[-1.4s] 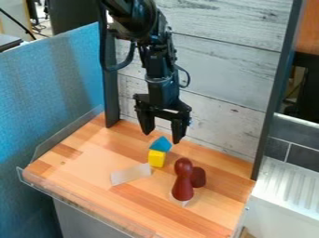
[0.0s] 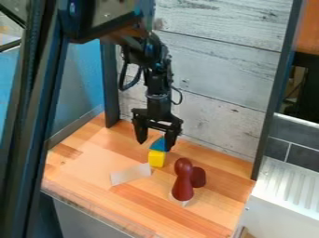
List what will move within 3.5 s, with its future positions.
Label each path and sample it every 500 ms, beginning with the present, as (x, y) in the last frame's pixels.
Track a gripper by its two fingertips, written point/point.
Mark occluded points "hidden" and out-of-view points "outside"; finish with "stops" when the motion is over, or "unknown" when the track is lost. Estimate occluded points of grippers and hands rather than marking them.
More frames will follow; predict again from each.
blue triangular block: (161, 145) (161, 145) (161, 150) (156, 145) (149, 142) (147, 142) (151, 149) (154, 152)
yellow cube: (157, 158) (157, 157) (159, 162) (159, 163) stops
black robot gripper: (141, 143)/(167, 151) (147, 150)/(170, 157) (150, 159)/(169, 165) (145, 154)/(166, 160) (138, 151)/(159, 158) (135, 150)/(157, 156) (138, 156)/(161, 163) (138, 160)/(164, 169)

